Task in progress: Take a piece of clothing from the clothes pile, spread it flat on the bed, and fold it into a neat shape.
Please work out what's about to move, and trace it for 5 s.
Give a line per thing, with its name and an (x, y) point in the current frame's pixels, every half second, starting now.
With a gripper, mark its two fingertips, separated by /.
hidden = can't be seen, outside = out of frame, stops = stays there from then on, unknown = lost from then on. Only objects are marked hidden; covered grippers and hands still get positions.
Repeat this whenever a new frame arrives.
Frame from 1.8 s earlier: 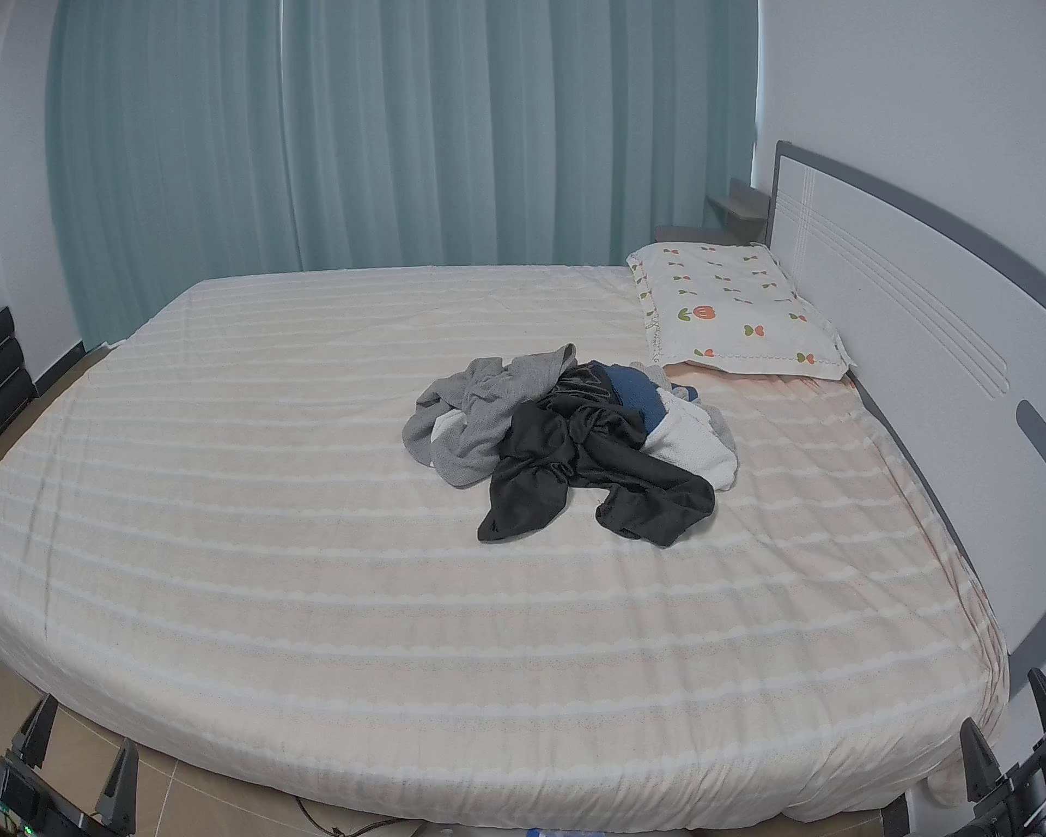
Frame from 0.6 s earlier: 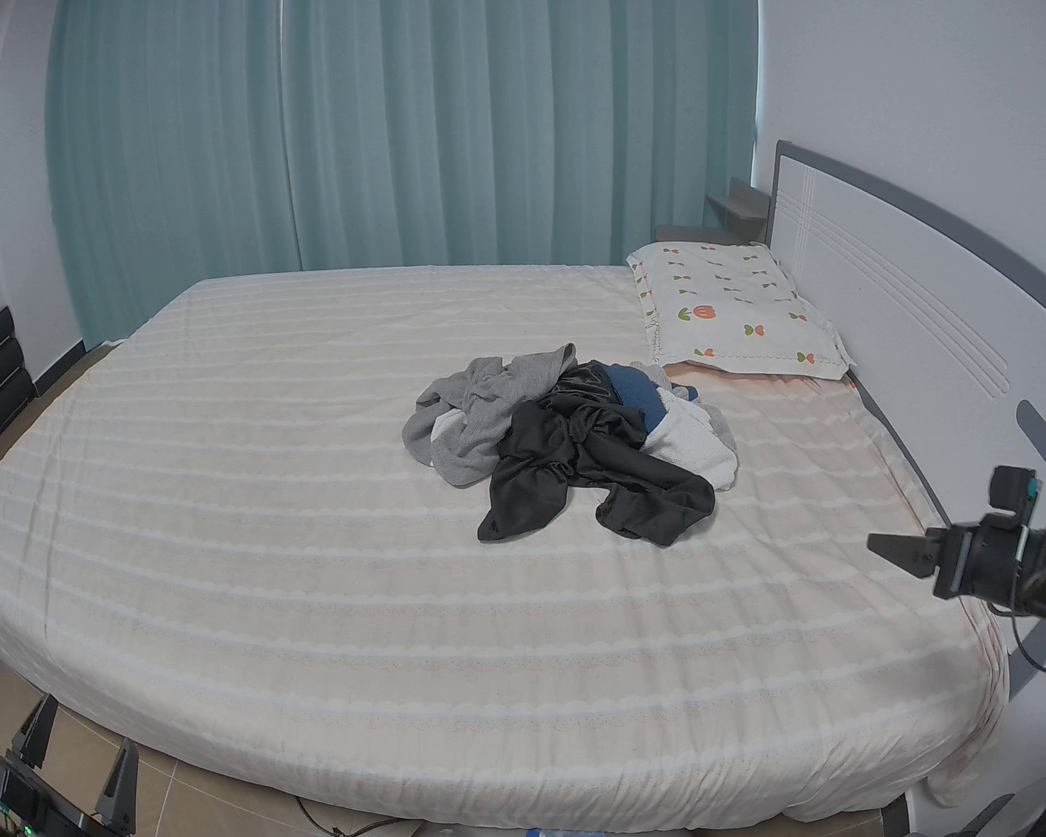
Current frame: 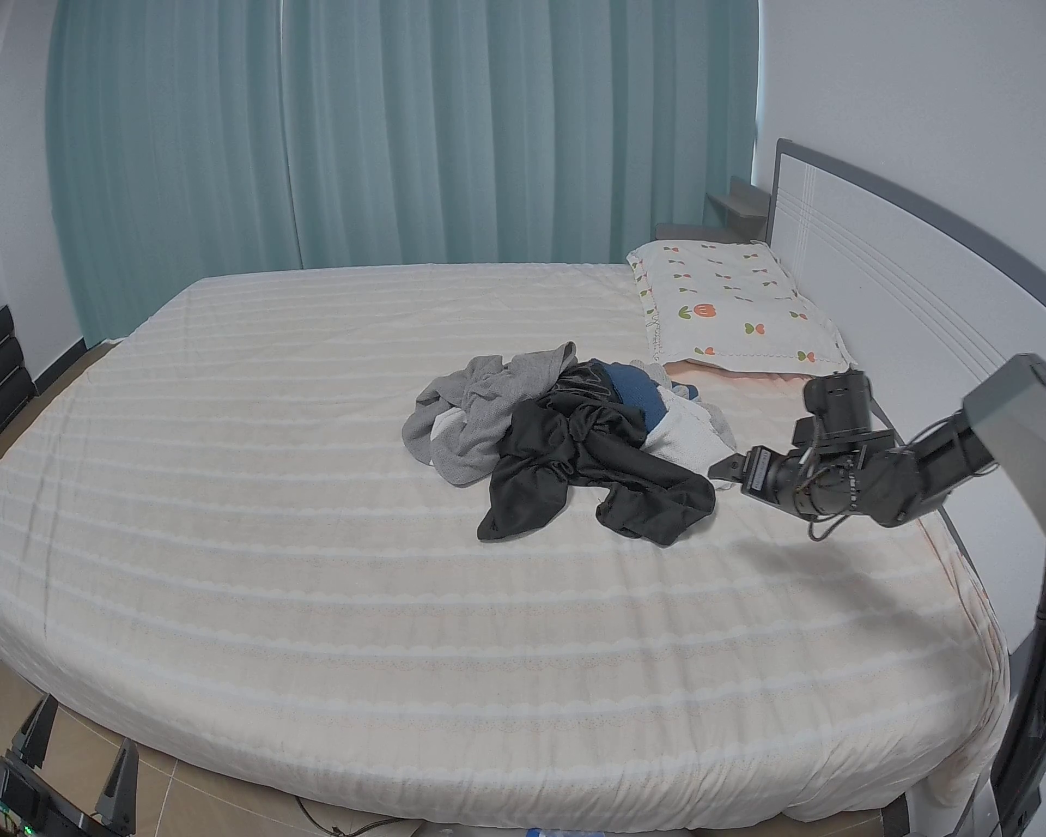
black T-shirt: (592, 471) (592, 471) (592, 471) (589, 471) (599, 461) (653, 427) (661, 449) (650, 455) (648, 456) (649, 443) (652, 422)
robot's left gripper: (56, 699)/(130, 742) (56, 699)/(130, 742) (55, 699)/(130, 742) (55, 699)/(130, 742) (55, 699)/(130, 742) (51, 692)/(128, 740) (77, 640)/(143, 706) (235, 662)/(302, 711) (382, 655)/(464, 681) (489, 642)/(571, 651) (506, 624)/(585, 627)
robot's right gripper: (705, 464)/(762, 492) (645, 490)/(696, 524) (647, 496)/(668, 510) (654, 512)/(657, 515) (677, 423)/(680, 427) (715, 230)/(717, 238) (707, 205)/(709, 213) (682, 222)/(684, 230) (679, 228)/(682, 235) (688, 189)/(690, 197) (689, 171)/(691, 179)

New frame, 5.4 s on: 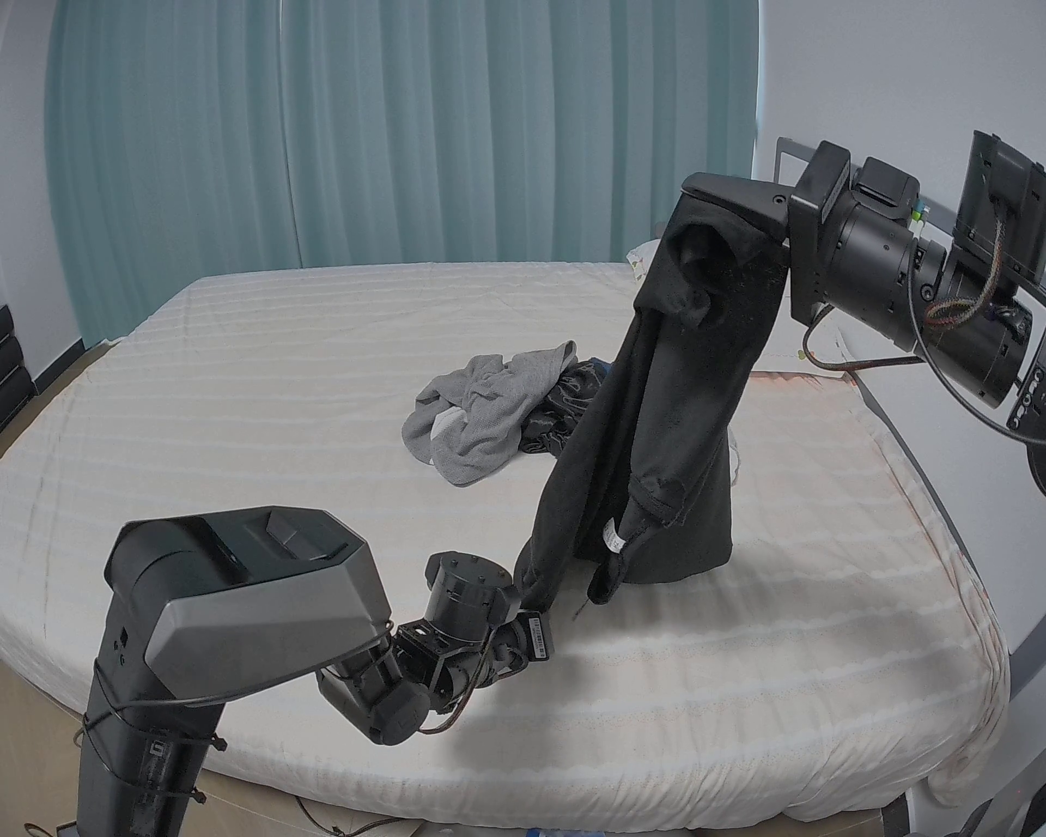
black T-shirt: (659, 417) (647, 453) (623, 493) (590, 553) (567, 579) (559, 570) (565, 562) (582, 560) (604, 558) (616, 554) (619, 553)
robot's left gripper: (521, 617)/(532, 616) (444, 521)/(449, 519) (365, 393)/(369, 390) (397, 492)/(401, 487) (405, 537)/(409, 533) (403, 530)/(407, 525) (395, 521)/(399, 516) (390, 509)/(394, 504) (385, 506)/(389, 501) (378, 496)/(382, 491) (369, 487)/(373, 482)
robot's right gripper: (699, 173)/(701, 181) (707, 192)/(709, 200) (720, 250)/(723, 256) (692, 417)/(694, 422) (668, 467)/(670, 472) (664, 473)/(666, 478) (669, 471)/(671, 476) (683, 449)/(685, 454) (694, 436)/(697, 441) (698, 421)/(701, 425) (700, 418)/(703, 423)

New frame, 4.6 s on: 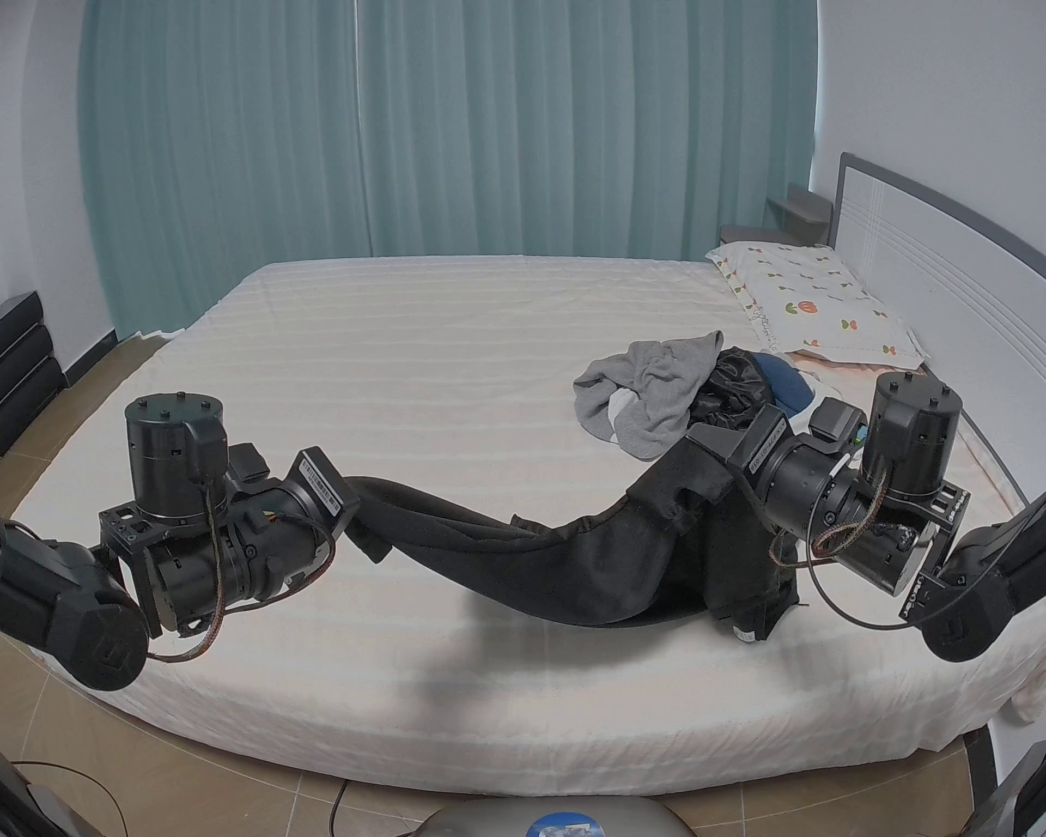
black T-shirt: (618, 553) (619, 553) (624, 556) (629, 556) (633, 556) (637, 556) (616, 446) (608, 471) (597, 525) (583, 587) (577, 608)
robot's left gripper: (377, 495)/(381, 490) (369, 485)/(372, 480) (366, 480)/(369, 475) (368, 489)/(372, 484) (375, 523)/(378, 518) (332, 514)/(336, 509) (282, 326)/(285, 319) (352, 329)/(356, 323) (404, 401)/(408, 396) (436, 452)/(440, 448) (405, 501)/(453, 451)
robot's right gripper: (699, 420)/(702, 425) (701, 416)/(704, 421) (707, 412)/(710, 417) (713, 411)/(716, 416) (753, 436)/(756, 441) (851, 391)/(852, 397) (944, 104)/(945, 113) (797, 117)/(800, 124) (741, 236)/(744, 241) (714, 350)/(717, 354) (687, 407)/(731, 449)

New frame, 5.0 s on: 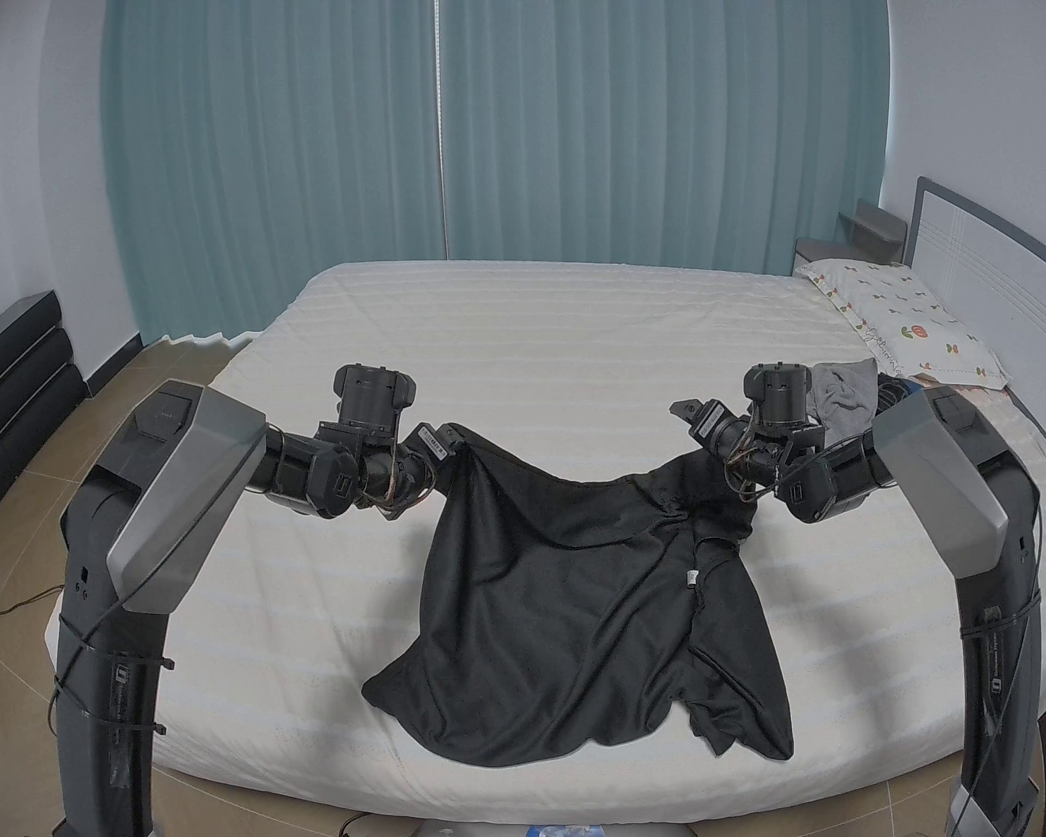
black T-shirt: (577, 608) (576, 609) (575, 610) (575, 610) (575, 610) (575, 610) (575, 610) (576, 610) (590, 611) (599, 612) (600, 601)
robot's left gripper: (405, 501)/(453, 451) (369, 526)/(411, 474) (368, 540)/(408, 482) (359, 601)/(397, 540) (364, 627)/(400, 562) stops
robot's right gripper: (687, 407)/(731, 449) (733, 404)/(769, 450) (749, 407)/(781, 457) (727, 470)/(767, 518) (699, 531)/(747, 574) (672, 539)/(723, 579) (695, 567)/(702, 571) (727, 558)/(730, 560) (813, 537)/(815, 539) (822, 521)/(834, 530) (804, 501)/(842, 543)

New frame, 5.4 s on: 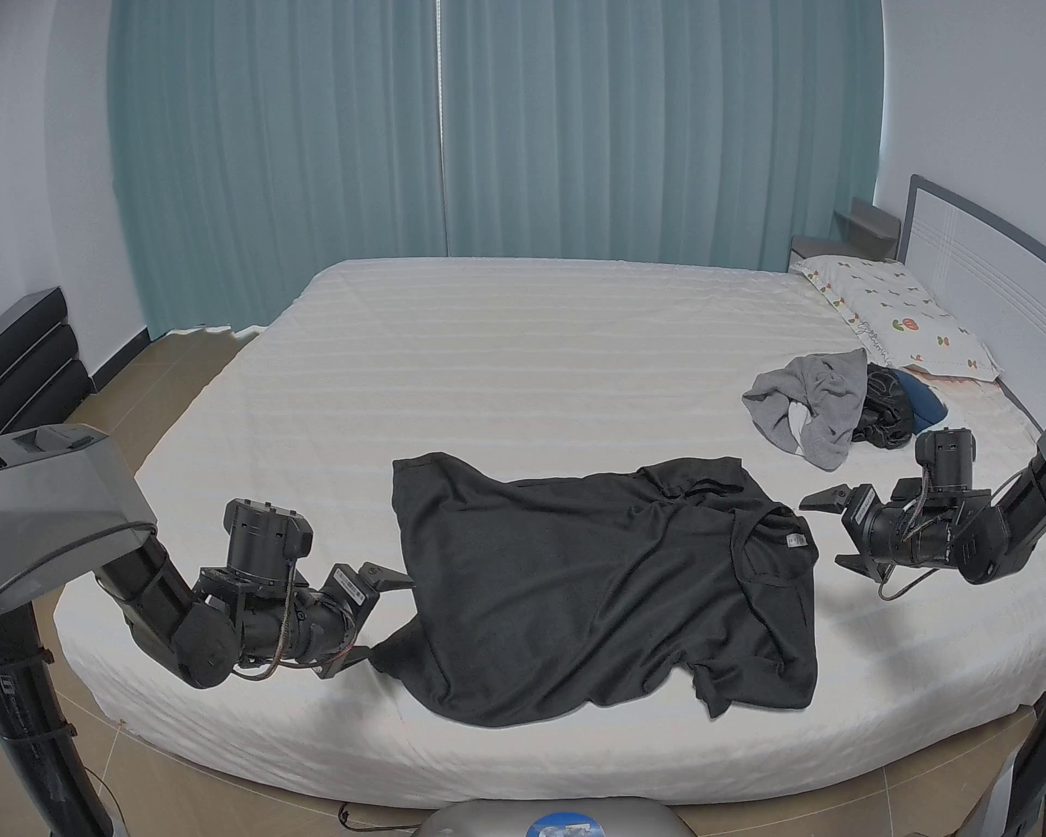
black T-shirt: (600, 585) (600, 566) (565, 567) (548, 573) (544, 573) (543, 572) (543, 570) (543, 567) (541, 559) (538, 549) (538, 549)
robot's left gripper: (372, 652)/(413, 588) (384, 658)/(425, 592) (370, 651)/(413, 585) (319, 672)/(368, 617) (315, 660)/(363, 609) (316, 643)/(319, 641) (293, 624)/(296, 622) (289, 612)/(292, 610) (288, 588)/(291, 584) stops
robot's right gripper: (804, 497)/(837, 550) (776, 525)/(806, 579) (769, 540)/(801, 593) (757, 551)/(792, 603) (751, 571)/(790, 616) (728, 604)/(772, 644) (721, 623)/(754, 648) (734, 593)/(737, 595) (723, 504)/(726, 506) (695, 484)/(736, 521) (696, 538)/(745, 569)

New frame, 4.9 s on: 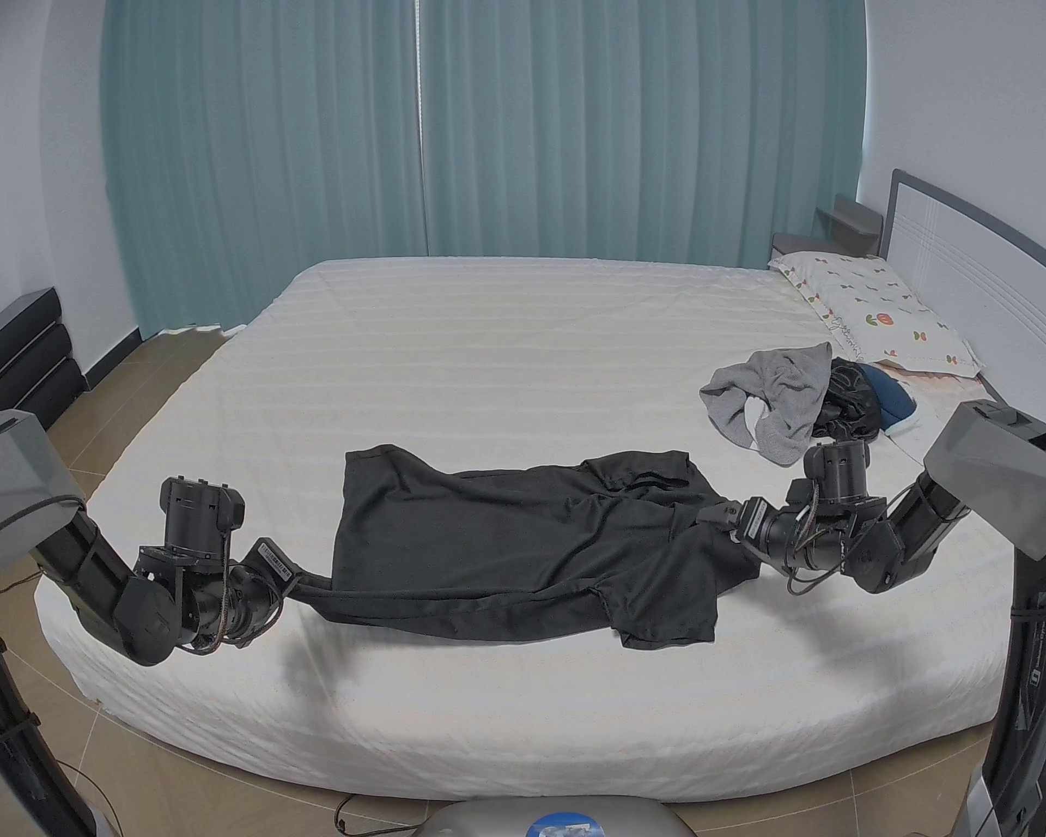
black T-shirt: (538, 549) (538, 550) (539, 555) (542, 563) (544, 571) (542, 582) (539, 593) (541, 602) (556, 607) (564, 629) (565, 651)
robot's left gripper: (289, 589)/(292, 585) (291, 592)/(294, 589) (292, 593)/(295, 590) (291, 605)/(294, 602) (280, 660)/(284, 658) (268, 703)/(289, 696) (260, 693)/(327, 662) (260, 664)/(318, 617) (262, 661)/(318, 613) (270, 660)/(324, 609) (286, 605)/(332, 544)
robot's right gripper: (701, 520)/(747, 553) (679, 575)/(731, 602) (669, 591)/(707, 608) (708, 621)/(711, 622) (769, 682)/(772, 683) (778, 726)/(795, 727) (754, 607)/(803, 638) (732, 534)/(772, 582) (731, 547)/(772, 594) (729, 551)/(770, 598) (730, 542)/(769, 593)

